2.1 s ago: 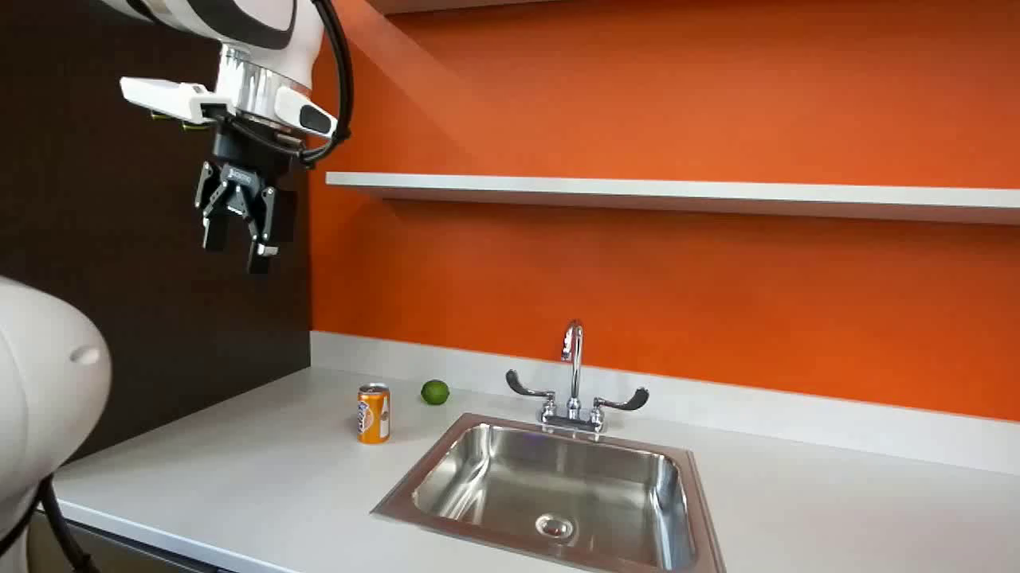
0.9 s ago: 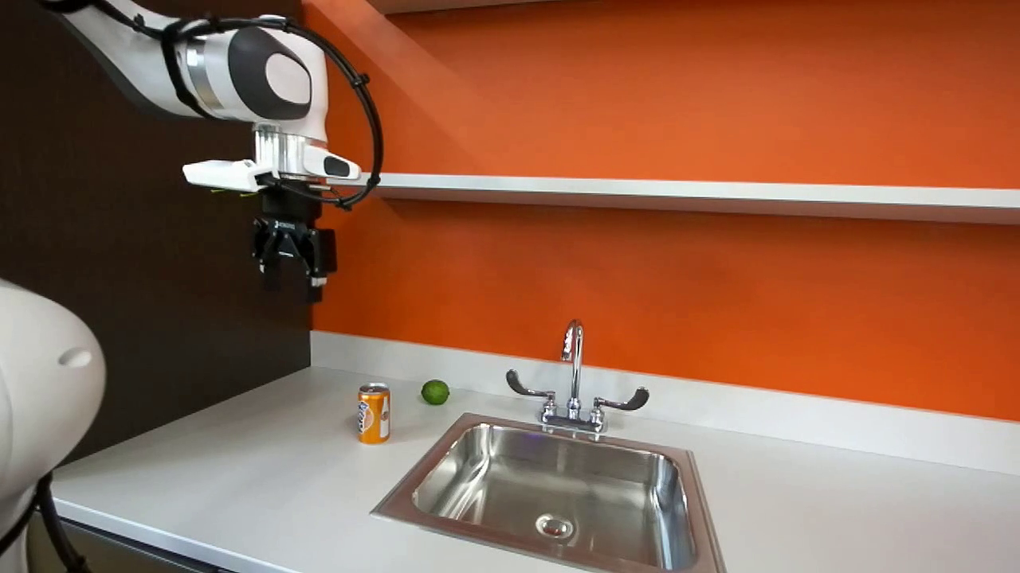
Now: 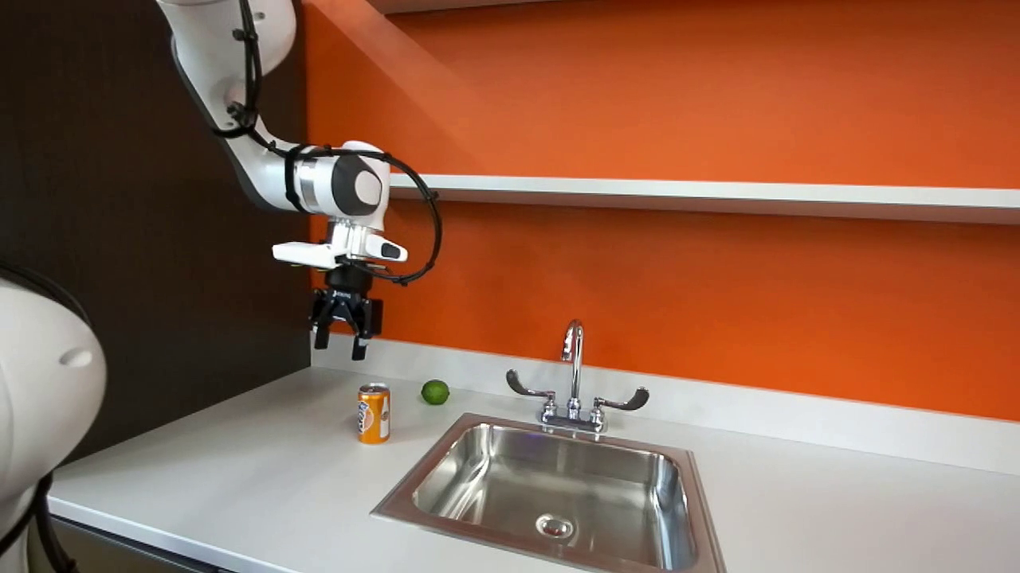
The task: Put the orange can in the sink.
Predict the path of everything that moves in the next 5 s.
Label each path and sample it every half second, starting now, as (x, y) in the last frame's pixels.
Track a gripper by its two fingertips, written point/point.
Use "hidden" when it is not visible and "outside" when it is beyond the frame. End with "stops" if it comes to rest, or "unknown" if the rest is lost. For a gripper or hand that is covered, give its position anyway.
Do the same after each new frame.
orange soda can: (373, 414) (373, 414) (373, 414) (373, 414) (373, 414) (373, 414) (373, 414) (371, 414) (371, 407) (371, 389) (383, 391)
gripper: (359, 360)/(322, 350) (373, 377)/(338, 367) (378, 391)/(344, 380) (381, 398)/(348, 386) (387, 401)/(355, 389) (391, 402)/(359, 390) (390, 407)/(358, 395) (384, 411)/(362, 403) (384, 407)/(362, 398) (377, 383)/(357, 374) (388, 390)/(370, 377)

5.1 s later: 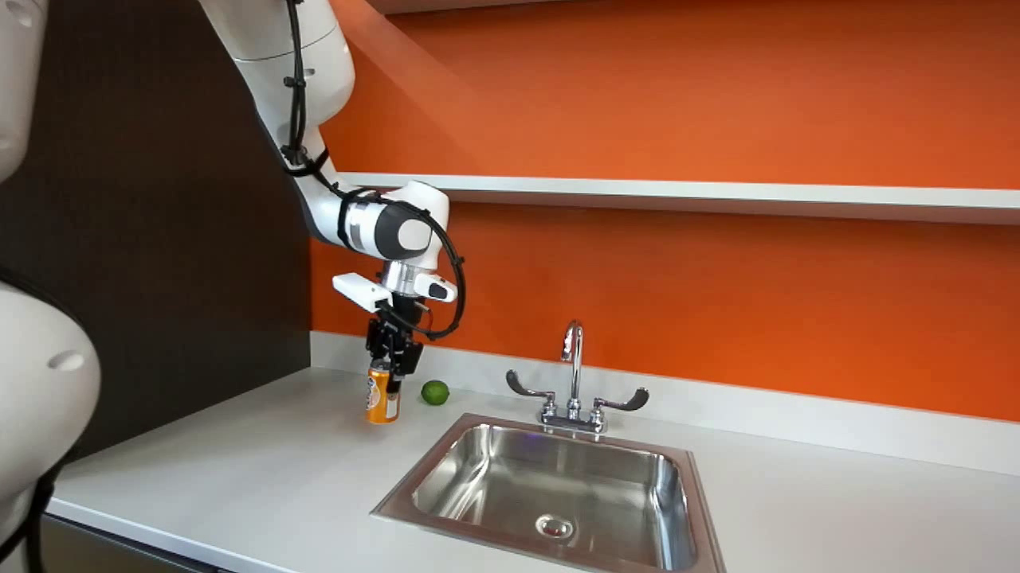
orange soda can: (384, 392) (427, 406) (451, 414) (467, 431) (477, 458) (476, 476) (475, 493) (475, 501) stops
gripper: (393, 392)/(375, 379) (436, 409)/(422, 392) (458, 417)/(448, 396) (476, 433)/(468, 411) (481, 462)/(474, 440) (480, 494)/(474, 471) (475, 508)/(471, 485) (476, 509)/(472, 487) (477, 509)/(473, 483) (480, 496)/(474, 464) (477, 481)/(470, 450)

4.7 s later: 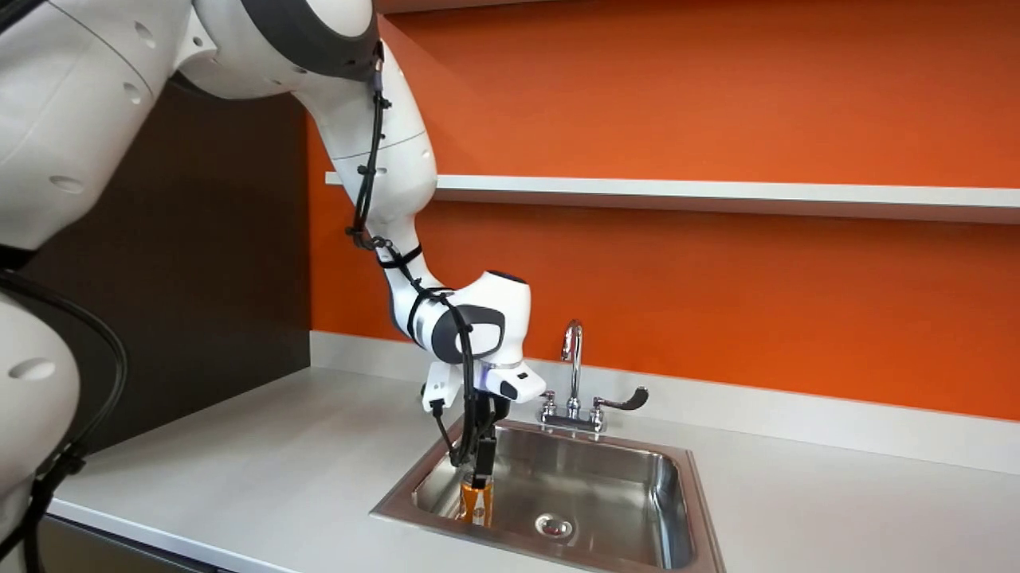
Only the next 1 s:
gripper: (480, 488)/(475, 456) (463, 466)/(450, 437) (416, 456)/(386, 432)

